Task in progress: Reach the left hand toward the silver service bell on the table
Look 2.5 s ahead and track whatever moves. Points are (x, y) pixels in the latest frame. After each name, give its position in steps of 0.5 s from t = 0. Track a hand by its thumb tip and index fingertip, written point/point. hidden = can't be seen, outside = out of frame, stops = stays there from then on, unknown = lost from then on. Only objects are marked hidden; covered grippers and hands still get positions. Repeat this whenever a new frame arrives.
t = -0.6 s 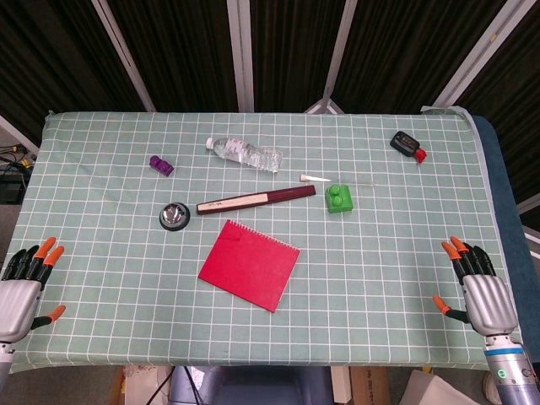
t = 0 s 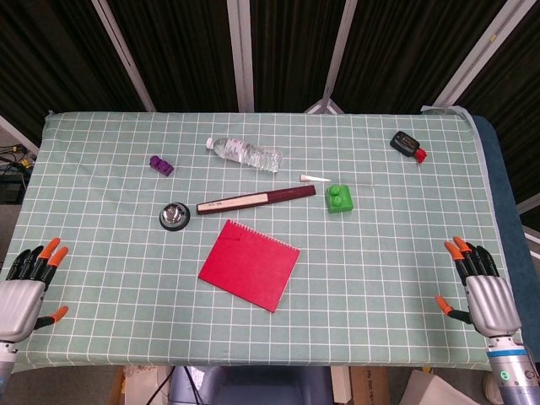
left robot hand: (67, 308)/(67, 248) (78, 294)/(83, 240) (117, 254)/(131, 217) (153, 240)/(167, 205) (162, 243)/(175, 205) (166, 239)/(178, 195)

